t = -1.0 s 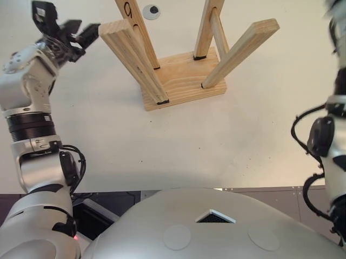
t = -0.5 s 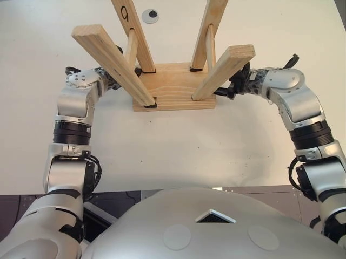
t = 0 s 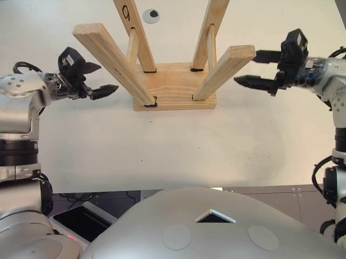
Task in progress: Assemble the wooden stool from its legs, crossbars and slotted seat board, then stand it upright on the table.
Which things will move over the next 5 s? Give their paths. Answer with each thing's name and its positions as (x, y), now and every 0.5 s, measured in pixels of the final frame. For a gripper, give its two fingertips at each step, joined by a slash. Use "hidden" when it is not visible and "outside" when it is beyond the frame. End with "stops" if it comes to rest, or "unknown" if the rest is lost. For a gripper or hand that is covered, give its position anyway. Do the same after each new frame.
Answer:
wooden stool: (171, 58) (169, 57) (166, 53) (161, 45) (159, 44) (159, 45) (159, 45) (159, 45) (163, 42) (170, 38) (172, 29)
left gripper: (118, 87)/(102, 67) (134, 89)/(119, 73) (139, 85)/(128, 74) (134, 80)/(125, 70) (131, 80)/(122, 69) (127, 88)/(123, 83) (121, 90)/(119, 85) (130, 88)/(123, 77) (138, 82)/(130, 72) (143, 89)/(137, 80) (140, 55)/(135, 52)
right gripper: (234, 79)/(249, 56) (218, 91)/(225, 78) (206, 106)/(207, 98) (200, 102)/(202, 95) (199, 101)/(201, 93) (198, 101)/(201, 93) (199, 100)/(201, 93) (195, 90)/(202, 78) (192, 85)/(200, 75) (204, 86)/(209, 78) (203, 57)/(207, 55)

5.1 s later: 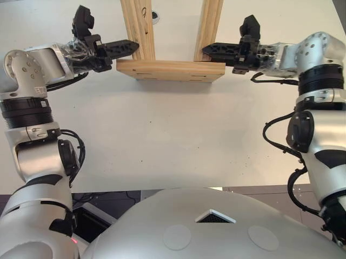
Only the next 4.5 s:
wooden stool: (172, 27) (171, 31) (170, 35) (173, 34) (178, 32) (183, 30) (182, 13) (182, 3) (184, 5) (186, 5)
left gripper: (139, 46)/(135, 45) (122, 57)/(112, 50) (105, 69)/(90, 56) (116, 65)/(104, 53) (123, 58)/(114, 50) (130, 50)/(124, 47) outside outside outside (121, 45)/(96, 46)
right gripper: (202, 50)/(206, 49) (210, 57)/(217, 51) (219, 64)/(229, 53) (222, 66)/(230, 57) (227, 63)/(234, 58) (232, 61)/(238, 58) outside outside outside (248, 23)/(271, 25)

